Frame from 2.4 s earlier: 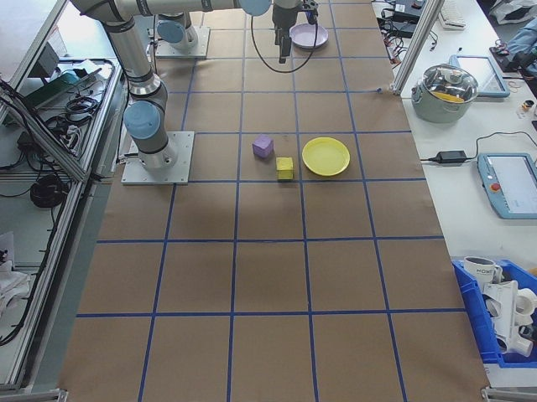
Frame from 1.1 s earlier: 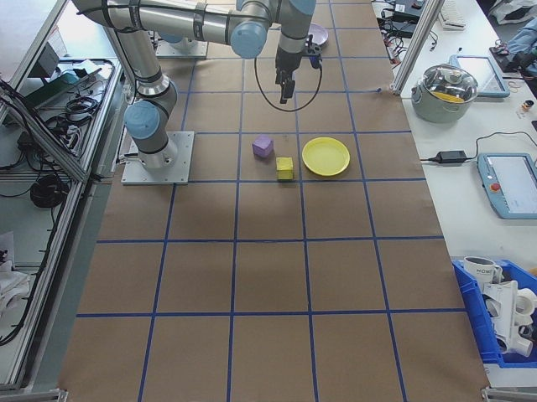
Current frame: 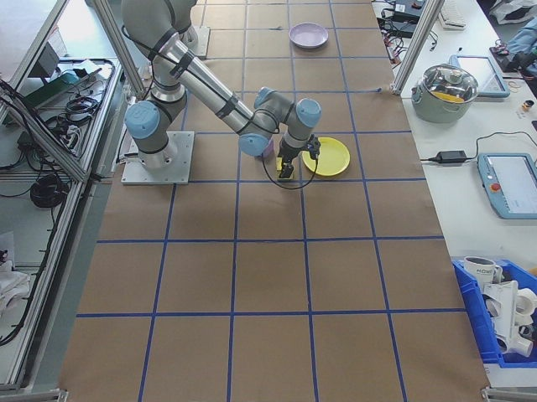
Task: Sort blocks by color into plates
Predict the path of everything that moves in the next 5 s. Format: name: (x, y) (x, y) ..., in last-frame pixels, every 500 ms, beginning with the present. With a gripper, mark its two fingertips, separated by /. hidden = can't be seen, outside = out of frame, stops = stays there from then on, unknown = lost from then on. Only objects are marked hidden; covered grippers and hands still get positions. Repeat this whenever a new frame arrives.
yellow block: (284, 168) (285, 168) (300, 158) (311, 152) (314, 154) stops
purple block: (263, 146) (263, 146) (263, 146) (263, 146) (263, 146) (263, 146) (262, 146) (262, 147) (265, 130) (268, 110) (268, 86)
left gripper: (283, 177)/(286, 168) (282, 174)/(286, 166) (297, 164)/(301, 156) (305, 156)/(309, 149) (299, 153)/(304, 147) (293, 151)/(298, 146) (276, 151)/(282, 145) (257, 152)/(265, 145) (261, 134)/(267, 128) (266, 114)/(270, 108) (266, 89)/(270, 84)

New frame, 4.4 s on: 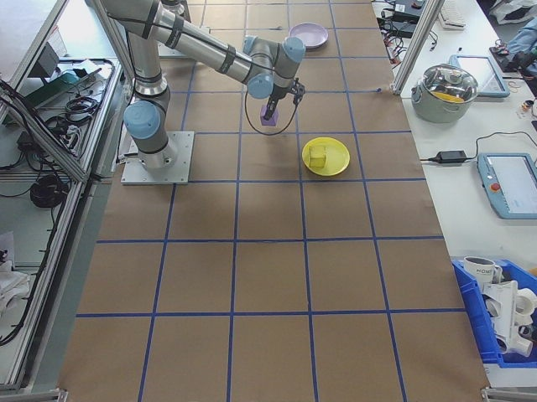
purple block: (268, 116) (268, 92) (268, 68) (271, 67) (274, 72) stops
left gripper: (266, 119)/(270, 113) (266, 95)/(270, 89) (266, 70)/(269, 65) (270, 68)/(273, 63) (277, 71)/(278, 66) (294, 83)/(295, 77) (297, 85)/(299, 80) (279, 75)/(281, 69) (274, 68)/(275, 63) (274, 64)/(275, 59) (274, 60)/(274, 55)

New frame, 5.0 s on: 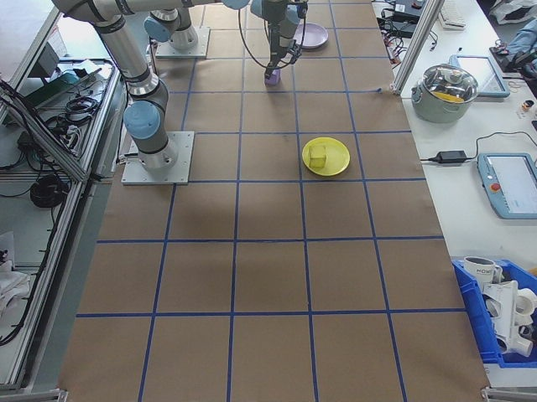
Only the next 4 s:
purple block: (272, 75) (285, 54) (299, 33) (305, 30) (311, 30) (310, 32) stops
right gripper: (268, 78)/(272, 72) (283, 57)/(285, 51) (297, 35)/(299, 30) (304, 30)/(306, 26) (309, 29)/(311, 25) outside outside outside outside

